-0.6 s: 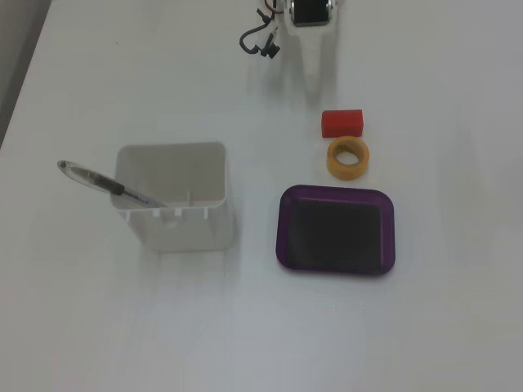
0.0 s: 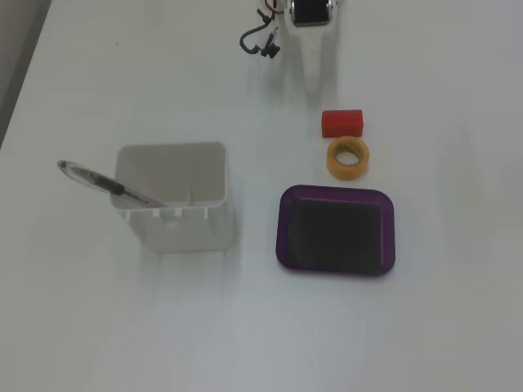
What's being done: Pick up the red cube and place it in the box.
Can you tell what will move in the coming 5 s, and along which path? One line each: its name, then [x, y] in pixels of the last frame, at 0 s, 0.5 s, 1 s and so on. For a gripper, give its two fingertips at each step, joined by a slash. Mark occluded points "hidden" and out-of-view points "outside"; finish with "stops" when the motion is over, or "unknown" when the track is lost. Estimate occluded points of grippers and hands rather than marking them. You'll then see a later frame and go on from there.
gripper: [308, 92]/[308, 92] [308, 92]/[308, 92] [308, 92]/[308, 92] [308, 92]/[308, 92] [310, 81]/[310, 81] [318, 81]/[320, 91] [329, 93]/[333, 114] [328, 108]/[333, 128] [326, 107]/[330, 128] [345, 105]/[352, 124] [346, 106]/[348, 111]

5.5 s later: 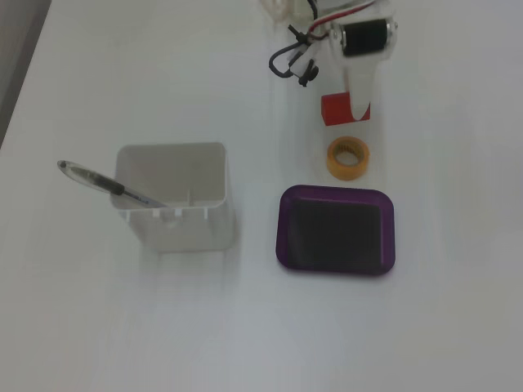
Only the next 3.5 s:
red block: [346, 108] [351, 174] [325, 216] [324, 214] [326, 225] [328, 234] stops
gripper: [356, 108]/[358, 111] [360, 170]/[363, 172] [333, 213]/[334, 217] [332, 210]/[333, 214] [331, 211]/[333, 217] [328, 197]/[333, 209] [328, 111]/[333, 117] [318, 94]/[322, 95]

